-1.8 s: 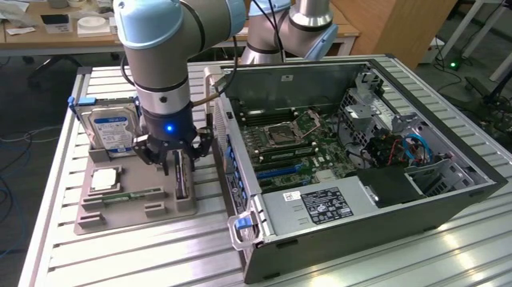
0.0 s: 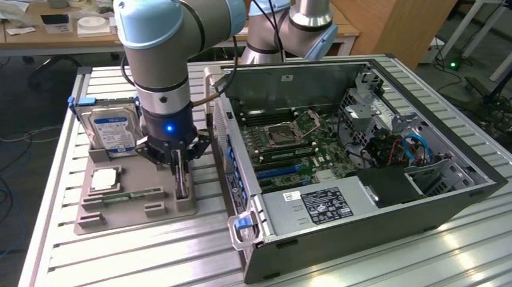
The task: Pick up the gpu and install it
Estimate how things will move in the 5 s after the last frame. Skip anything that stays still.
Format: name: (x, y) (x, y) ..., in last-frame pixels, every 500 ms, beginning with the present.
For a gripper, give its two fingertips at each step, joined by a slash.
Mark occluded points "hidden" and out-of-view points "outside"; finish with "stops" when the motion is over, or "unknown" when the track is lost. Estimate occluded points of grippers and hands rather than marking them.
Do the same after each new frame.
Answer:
graphics card: (181, 175) (181, 175) (181, 175) (181, 175) (180, 172) (180, 170) (180, 168) (179, 165) (178, 160) (176, 153) (175, 146)
gripper: (186, 171)/(174, 172) (184, 171)/(175, 172) (184, 171)/(175, 172) (184, 171)/(175, 172) (184, 171)/(175, 172) (184, 168)/(175, 169) (183, 165)/(174, 166) (183, 161)/(173, 162) (182, 157)/(173, 158) (181, 151)/(171, 152) (180, 143)/(170, 144)

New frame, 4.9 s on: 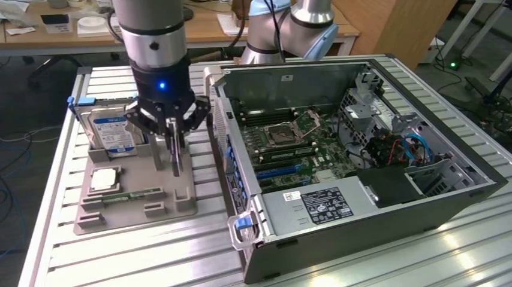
graphics card: (175, 147) (174, 138) (173, 128) (172, 119) (170, 111) (169, 104) (168, 97) (178, 95) (190, 93) (203, 92) (216, 91)
gripper: (181, 145)/(170, 146) (180, 136)/(169, 138) (178, 127)/(167, 128) (177, 117)/(165, 119) (176, 107)/(164, 108) (174, 98)/(162, 99) (174, 98)/(162, 99) (180, 97)/(168, 98) (193, 96)/(181, 97) (207, 95)/(195, 96) (219, 94)/(208, 95)

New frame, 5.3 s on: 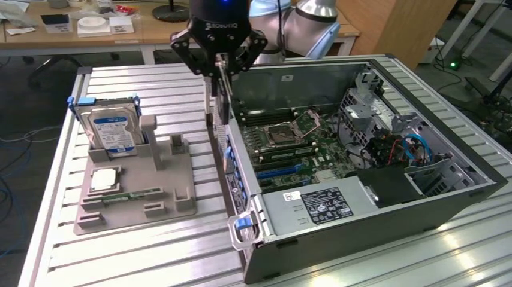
graphics card: (223, 91) (237, 90) (250, 89) (264, 88) (277, 87) (290, 86) (303, 85) (316, 84) (328, 83) (337, 82) (340, 82)
gripper: (226, 93)/(215, 94) (238, 92)/(227, 93) (250, 91)/(239, 92) (263, 90)/(252, 91) (275, 89)/(265, 90) (287, 89)/(277, 89) (299, 88)/(289, 88) (314, 87)/(305, 88) (324, 86)/(315, 87) (334, 86)/(326, 86) (339, 86)/(330, 86)

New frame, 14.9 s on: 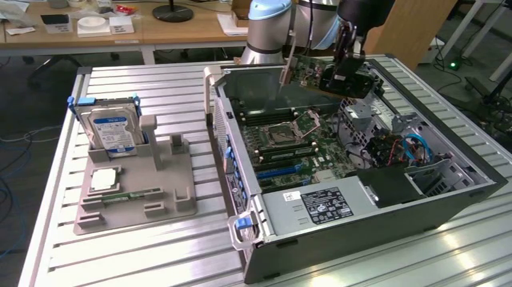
graphics card: (327, 77) (328, 78) (328, 78) (329, 79) (330, 80) (330, 81) (330, 82) (329, 83) (328, 84) (327, 86) (324, 88)
gripper: (333, 83)/(333, 89) (332, 83)/(333, 89) (332, 83)/(334, 89) (334, 84)/(336, 90) (335, 85)/(337, 91) (335, 86)/(337, 92) (334, 87)/(337, 93) (332, 88)/(335, 94) (331, 88)/(334, 94) (330, 89)/(334, 95) (326, 92)/(330, 98)

